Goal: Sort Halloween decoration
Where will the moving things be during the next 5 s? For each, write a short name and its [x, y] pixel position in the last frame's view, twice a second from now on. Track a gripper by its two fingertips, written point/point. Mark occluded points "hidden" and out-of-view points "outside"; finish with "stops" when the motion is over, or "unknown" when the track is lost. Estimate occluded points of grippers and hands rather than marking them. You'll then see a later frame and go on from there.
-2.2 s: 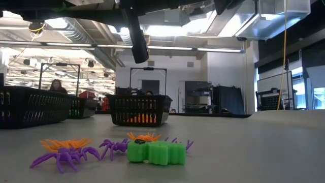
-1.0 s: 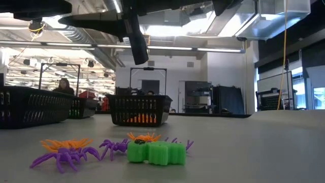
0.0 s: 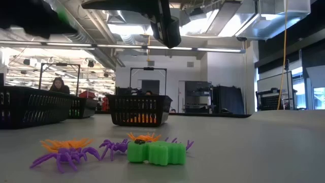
green monster toy: [61, 15] [77, 76] [75, 99] [74, 112] stops
robot's left gripper: [76, 30]/[70, 27] [80, 83]/[79, 84] [82, 76]/[83, 77] [85, 75]/[85, 74] outside outside outside outside outside outside outside
robot's right gripper: outside/[82, 5] outside/[87, 10] outside/[91, 17] outside/[97, 15] outside/[308, 39] outside outside outside outside outside outside

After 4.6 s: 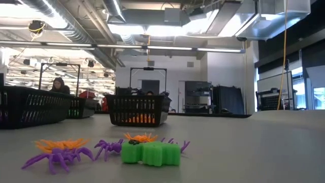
green monster toy: hidden hidden hidden hidden [295, 51] hidden [34, 1] [34, 4] [36, 8] [36, 12] [34, 15]
robot's left gripper: outside outside outside outside outside outside outside [41, 15]/outside [45, 6]/outside outside outside
robot's right gripper: outside outside outside outside [272, 43]/[271, 49] outside outside/[27, 5] outside/[26, 4] [28, 9]/[34, 19] [30, 13]/[36, 23] [32, 15]/[37, 25]

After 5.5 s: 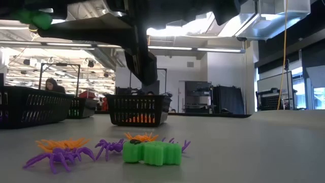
green monster toy: [32, 17] [64, 42] [77, 55] [87, 66] [82, 82] [78, 99] [74, 113] stops
robot's left gripper: outside [55, 31]/[55, 31] [75, 49]/[75, 49] [86, 64]/[86, 64] [85, 70]/[86, 70] [89, 2]/outside outside outside outside outside outside
robot's right gripper: [27, 9]/[40, 31] outside/[30, 12] outside/[38, 22] outside/[38, 31] outside/[42, 38] outside/[154, 21] outside outside outside outside [181, 68]/[183, 69]

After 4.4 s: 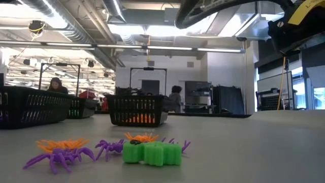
orange toy spider: hidden hidden [144, 70] [143, 90] [142, 110] [142, 118] stops
robot's right gripper: outside [211, 76]/[213, 76] [139, 69]/[140, 70] [133, 81]/[143, 84] [154, 50]/[166, 58] [290, 17]/[287, 35] outside outside outside outside outside

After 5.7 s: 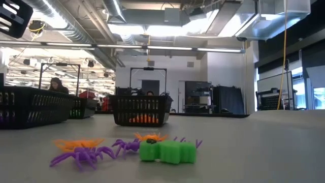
purple toy spider: hidden hidden hidden hidden [16, 15] [18, 14] [24, 21] [26, 26] [27, 29] [27, 30] [24, 30]
robot's left gripper: outside outside outside [20, 15]/outside [30, 23]/[5, 9] [32, 24]/[7, 10] [36, 25]/[17, 14] [19, 18]/[18, 18] [20, 19]/[13, 15] [21, 19]/[14, 16] [16, 20]/[16, 20]
robot's right gripper: outside outside outside [37, 36]/[40, 39] [14, 8]/[18, 12] [13, 6]/[17, 9] [22, 13]/[26, 17] [24, 19]/[28, 22] [26, 23]/[29, 26] [26, 23]/[29, 26] [18, 20]/[25, 26]

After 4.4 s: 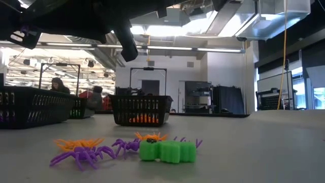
purple toy spider: [27, 30] [26, 31] [15, 28] [23, 52] [22, 62] [24, 70] [14, 96] [7, 117] stops
robot's left gripper: [23, 20]/[11, 14] [17, 19]/[17, 19] [10, 31]/[10, 31] [22, 51]/[22, 51] [21, 66]/[21, 66] [17, 66]/[17, 66] [28, 65]/[15, 62] [23, 19]/[2, 3] outside outside outside
robot's right gripper: [26, 23]/[29, 26] [25, 24]/[28, 27] outside/[28, 37] [5, 42]/[41, 68] [10, 42]/[44, 67] [11, 42]/[45, 67] [10, 43]/[45, 68] [123, 29]/[141, 53] outside outside outside

